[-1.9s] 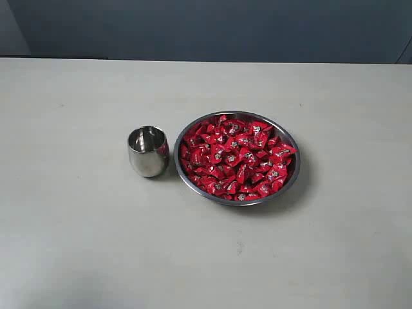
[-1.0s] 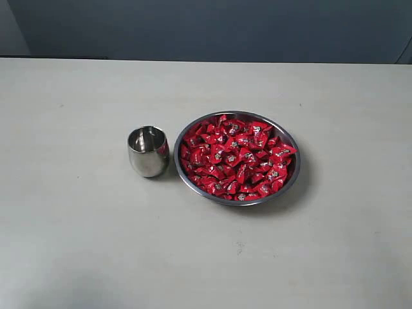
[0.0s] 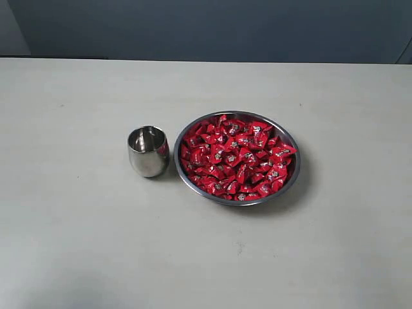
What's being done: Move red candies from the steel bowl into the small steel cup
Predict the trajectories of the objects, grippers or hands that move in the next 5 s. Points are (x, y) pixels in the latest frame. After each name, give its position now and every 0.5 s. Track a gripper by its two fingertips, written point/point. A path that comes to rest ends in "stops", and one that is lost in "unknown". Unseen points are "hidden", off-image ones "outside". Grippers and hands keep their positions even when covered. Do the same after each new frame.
red wrapped candy: (244, 140) (244, 140) (244, 140) (244, 140) (244, 140) (244, 140) (245, 141) (249, 141) (250, 144) (252, 147) (213, 129)
robot's right gripper: outside outside (278, 65)/(279, 65) (259, 128)/(260, 128) (236, 124)/(244, 116) (245, 124)/(254, 118) (240, 146)/(252, 139) (230, 145)/(252, 133) (245, 154)/(258, 146) (248, 152)/(256, 148) (245, 120)/(253, 116)

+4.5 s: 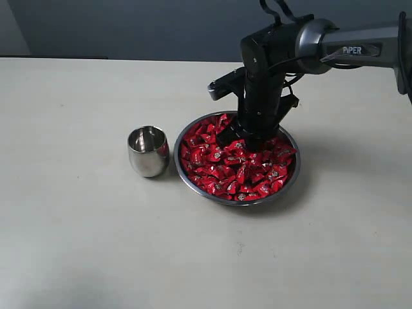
red wrapped candy: (252, 147) (213, 129) (175, 110) (153, 131) (154, 134) hidden hidden hidden hidden hidden hidden
robot's right gripper: (248, 152)/(256, 148) (245, 120)/(253, 116) (171, 100)/(180, 97) (135, 133)/(144, 129) (137, 138)/(147, 133) (133, 147)/(152, 138) (152, 100)/(162, 95) (258, 130)/(267, 128) (255, 144)/(263, 144) (244, 159)/(265, 159) (241, 154)/(262, 156)

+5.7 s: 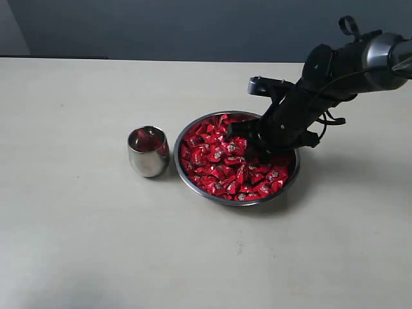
red wrapped candy: (258, 160) hidden hidden hidden hidden (146, 129) hidden (150, 151) stops
robot's right gripper: (244, 159)/(258, 160) (249, 159)/(259, 160) (249, 127)/(260, 127) (143, 93)/(155, 90) (133, 131)/(143, 127) (135, 135)/(145, 130) (136, 139)/(146, 134) (137, 115)/(157, 108) (236, 90)/(255, 85) (247, 124)/(264, 119) (237, 141)/(253, 134)

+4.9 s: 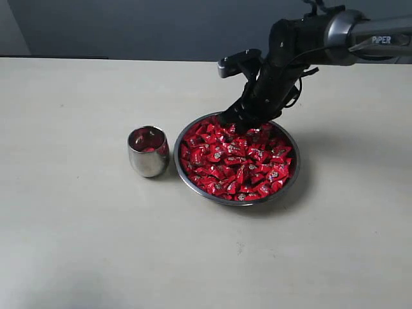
red wrapped candy: (254, 137) (257, 142) (259, 136) (238, 106) (172, 120) (154, 134) (153, 146) stops
robot's right gripper: (236, 134)/(253, 128) (245, 145)/(260, 137) (248, 140)/(256, 136) (224, 108)/(232, 105) (133, 104)/(142, 100) (134, 129)/(144, 122) (141, 115)/(157, 106) (220, 85)/(236, 80) (245, 134)/(260, 130) (247, 161)/(261, 153) (247, 156)/(261, 148)

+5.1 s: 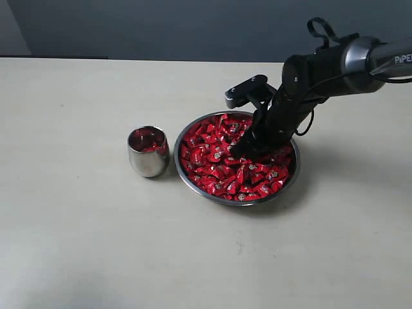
red wrapped candy: (259, 158) hidden hidden hidden hidden hidden (149, 137) (145, 145) stops
robot's right gripper: (247, 160)/(261, 151) (253, 160)/(254, 159) (248, 125)/(249, 125) (190, 109)/(191, 109) (138, 123)/(139, 123) (141, 137)/(145, 134) (140, 136)/(156, 125) (224, 112)/(235, 107) (230, 158)/(253, 152) (229, 172)/(252, 167) (228, 174)/(251, 169)

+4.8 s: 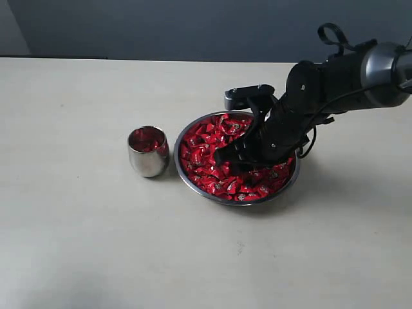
robot's right gripper: (229, 173)/(252, 168) (228, 177)/(251, 172) (235, 176)/(245, 173) (233, 153)/(243, 151) (219, 108)/(229, 106) (231, 164)/(241, 162) (234, 171)/(243, 168) (231, 174)/(247, 168) (234, 172)/(241, 169) (236, 161)/(236, 161) (228, 144)/(228, 144)

